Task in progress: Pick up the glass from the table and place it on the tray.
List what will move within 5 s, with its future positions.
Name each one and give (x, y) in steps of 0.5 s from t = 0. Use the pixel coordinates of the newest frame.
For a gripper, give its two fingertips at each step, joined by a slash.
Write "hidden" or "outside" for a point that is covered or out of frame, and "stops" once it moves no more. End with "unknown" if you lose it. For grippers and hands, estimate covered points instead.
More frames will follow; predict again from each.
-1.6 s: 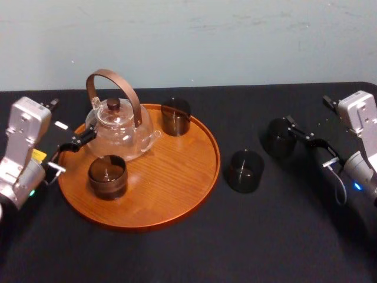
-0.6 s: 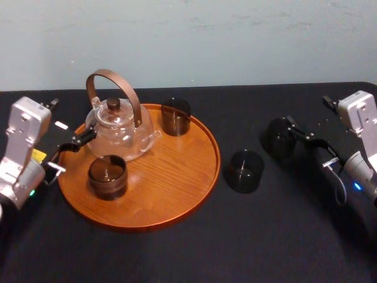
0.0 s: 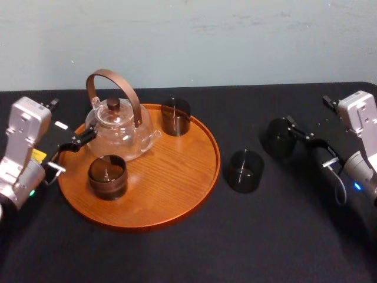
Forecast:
robot's right gripper: (290, 114)/(324, 97) (290, 114)/(324, 97) (290, 114)/(324, 97) (291, 115)/(326, 98) (279, 128)/(312, 110) (269, 149)/(301, 130) (258, 163)/(290, 144) (254, 169)/(284, 150) (249, 176)/(278, 156) (245, 177)/(273, 158) (239, 174)/(267, 155)

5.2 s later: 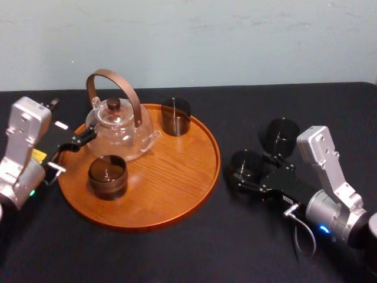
dark smoked glass cup: (246, 171) (246, 171) (243, 172) (242, 172) (240, 171) (227, 167) (198, 167) (183, 168) (173, 172) (167, 176) (165, 178)
robot's right gripper: (236, 172)/(263, 154) (231, 172)/(257, 154) (226, 173)/(252, 155) (227, 172)/(251, 155) (227, 171)/(250, 154) (213, 167)/(236, 148) (182, 168)/(206, 147) (164, 169)/(188, 148) (156, 171)/(179, 151) (149, 179)/(171, 158) (145, 182)/(168, 161)

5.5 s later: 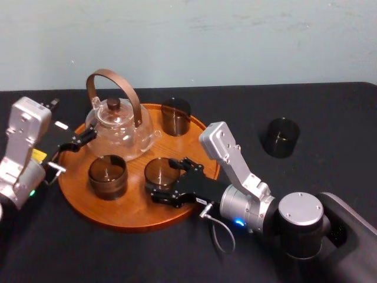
robot's right gripper: (146, 182)/(168, 160) (145, 183)/(170, 159) (147, 181)/(172, 157) (156, 168)/(183, 143) (183, 166)/(211, 142) (207, 174)/(234, 151) (230, 168)/(258, 148) (248, 161)/(278, 145) (269, 156)/(299, 143) (291, 146)/(322, 135) (293, 139)/(323, 129)

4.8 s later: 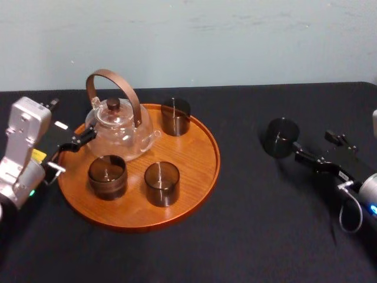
dark smoked glass cup: (282, 138) (282, 138) (282, 138) (282, 138) (281, 138) (280, 139) (279, 138) (272, 135) (257, 129) (221, 129) (206, 133)
robot's right gripper: (296, 142)/(327, 132) (287, 134)/(317, 124) (280, 128)/(309, 118) (273, 129)/(301, 119) (269, 132)/(296, 121) (267, 135)/(295, 124) (269, 134)/(294, 124) (265, 130)/(289, 120) (244, 126)/(268, 113) (208, 127)/(230, 110) (191, 132)/(213, 114)

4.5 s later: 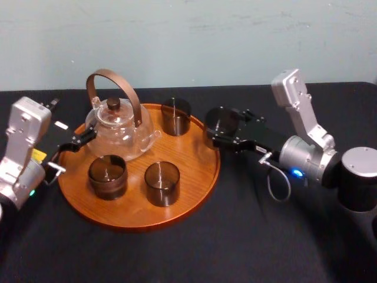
dark smoked glass cup: (221, 129) (206, 133) (197, 136) (196, 139) (194, 139) (191, 140) (190, 142) stops
robot's right gripper: (208, 127)/(230, 110) (191, 132)/(213, 114) (183, 137)/(204, 119) (185, 138)/(206, 121) (182, 137)/(203, 120) (179, 139)/(200, 121) (177, 142)/(198, 125) (178, 143)/(198, 125) (177, 143)/(200, 124) (181, 130)/(205, 111) (207, 111)/(234, 93)

